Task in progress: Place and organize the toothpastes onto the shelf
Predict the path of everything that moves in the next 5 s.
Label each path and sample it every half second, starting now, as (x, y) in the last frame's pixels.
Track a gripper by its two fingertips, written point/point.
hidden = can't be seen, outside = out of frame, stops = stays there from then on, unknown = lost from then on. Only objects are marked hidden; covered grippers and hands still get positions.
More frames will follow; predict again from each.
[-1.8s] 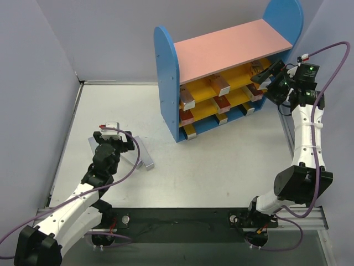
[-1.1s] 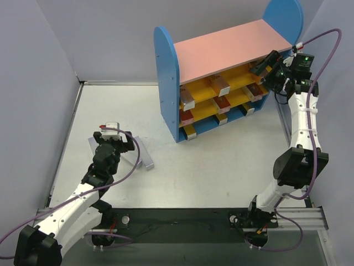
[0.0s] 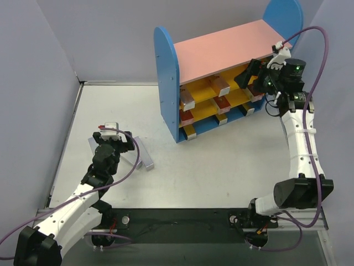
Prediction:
silver-blue toothpaste box: (98, 153) (98, 153) (98, 153) (98, 153) (98, 153) (100, 153) (105, 152) (128, 153) (147, 150) (157, 148) (158, 146)
robot's left gripper: (110, 133)/(131, 132) (107, 136)/(127, 132) (111, 137)/(130, 130) (106, 142)/(123, 133) (81, 148)/(96, 136) (89, 145)/(101, 139) (94, 149)/(103, 144) (111, 146)/(118, 138) (140, 149)/(146, 140) (146, 145)/(152, 136) (147, 146)/(155, 133)
robot's right gripper: (236, 78)/(253, 80) (200, 125)/(216, 117) (183, 163)/(198, 153) (186, 168)/(201, 158) (190, 172)/(205, 162) (194, 174)/(209, 164) (194, 174)/(210, 165) (183, 173)/(197, 161) (168, 174)/(178, 155) (164, 168)/(173, 150) (166, 161)/(170, 152)

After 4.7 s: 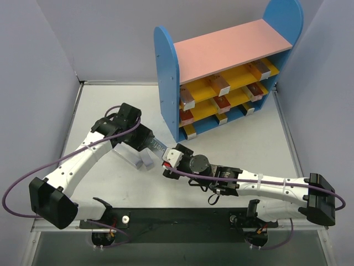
silver-blue toothpaste box: (157, 148) (165, 142) (185, 129) (241, 87) (263, 57) (265, 42) (266, 35) stops
robot's left gripper: (147, 146)/(153, 136) (147, 142)/(156, 125) (111, 121)/(124, 110) (109, 125)/(127, 121) (113, 127)/(132, 127) stops
robot's right gripper: (165, 164)/(171, 151) (169, 159)/(173, 151) (192, 145)/(199, 136) (251, 101)/(262, 97) (261, 65)/(271, 63) (270, 47)/(278, 46) (266, 41)/(274, 40) (265, 40)/(275, 39) (263, 44)/(278, 42) (269, 40)/(285, 39) (270, 42)/(286, 41)

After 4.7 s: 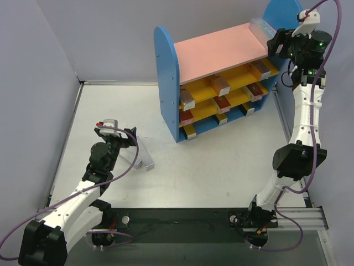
silver-blue toothpaste box: (126, 155) (126, 155) (126, 155) (126, 155) (126, 155) (126, 155) (130, 155) (142, 155) (155, 152) (165, 148) (166, 147)
robot's left gripper: (116, 125)/(135, 127) (115, 125)/(135, 127) (110, 132)/(128, 127) (103, 144)/(119, 132) (105, 146)/(118, 133) (111, 154)/(123, 143) (116, 154)/(122, 148) (122, 151)/(127, 143) (146, 147)/(150, 139) (153, 140)/(157, 132) (154, 139)/(157, 132)
robot's right gripper: (269, 40)/(285, 39) (270, 43)/(286, 42) (259, 54)/(283, 50) (237, 105)/(256, 108) (236, 144)/(253, 150) (236, 150)/(253, 156) (233, 153)/(249, 158) (214, 156)/(227, 156) (185, 165)/(194, 159) (171, 166)/(181, 159) (170, 165)/(179, 156)

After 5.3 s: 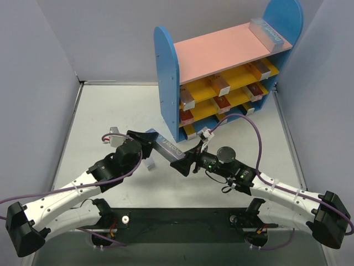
silver-blue toothpaste box: (166, 147) (168, 148) (174, 150) (195, 135) (230, 101) (240, 62) (232, 49) (230, 47) stops
robot's left gripper: (154, 140)/(157, 132) (157, 142)/(159, 135) (157, 142)/(161, 128) (133, 133)/(144, 123) (116, 135)/(134, 128) (117, 146)/(136, 142) (118, 147)/(137, 144) (118, 147)/(138, 145) (119, 147)/(138, 145) (119, 148)/(138, 145) (120, 142)/(139, 136)
robot's right gripper: (171, 164)/(179, 156) (172, 162)/(178, 156) (179, 162)/(184, 157) (202, 149)/(208, 142) (235, 117)/(244, 111) (243, 72)/(253, 68) (231, 57)/(239, 53) (228, 53)/(237, 50) (229, 54)/(237, 51) (226, 58)/(243, 52) (235, 79)/(257, 73)

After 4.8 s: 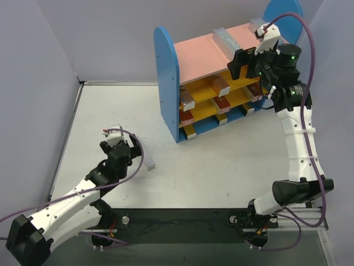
silver-blue toothpaste box: (143, 152) (143, 152) (143, 152) (142, 157) (147, 157) (158, 151) (164, 148) (165, 147) (166, 146) (174, 139) (178, 135)
robot's left gripper: (118, 145)/(137, 141) (122, 141)/(140, 134) (129, 146)/(145, 141) (135, 151)/(143, 148) (138, 153)/(144, 148) (152, 143)/(156, 137) (157, 140)/(160, 134) (158, 140)/(162, 134) (161, 140)/(164, 135) (156, 139)/(166, 136) (153, 130)/(160, 132)
robot's right gripper: (229, 63)/(250, 56) (237, 109)/(259, 106) (236, 141)/(256, 141) (229, 154)/(246, 154) (210, 163)/(222, 164) (179, 174)/(191, 166) (166, 168)/(180, 155) (165, 167)/(179, 154) (167, 162)/(174, 157) (176, 155)/(181, 151) (182, 149)/(186, 147)

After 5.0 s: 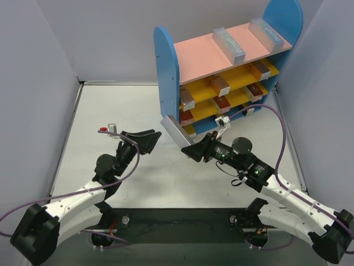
silver-blue toothpaste box: (179, 135) (176, 132) (173, 131) (171, 133) (169, 133) (167, 133) (167, 135) (168, 137) (176, 136) (204, 107) (227, 64)
robot's left gripper: (153, 130)/(160, 131) (163, 128)/(167, 129) (163, 127)/(165, 128) (164, 120)/(165, 122) (160, 121)/(161, 122) (155, 123)/(159, 118) (158, 132)/(162, 125) (158, 133)/(161, 125) (151, 132)/(157, 121) (114, 119)/(132, 116) (123, 127)/(143, 129)
robot's right gripper: (182, 149)/(186, 147) (179, 146)/(181, 145) (179, 144)/(181, 144) (176, 146)/(178, 145) (175, 148)/(177, 146) (178, 156)/(188, 146) (174, 156)/(187, 143) (173, 153)/(182, 146) (179, 153)/(184, 149) (208, 127)/(213, 125) (225, 77)/(229, 79)

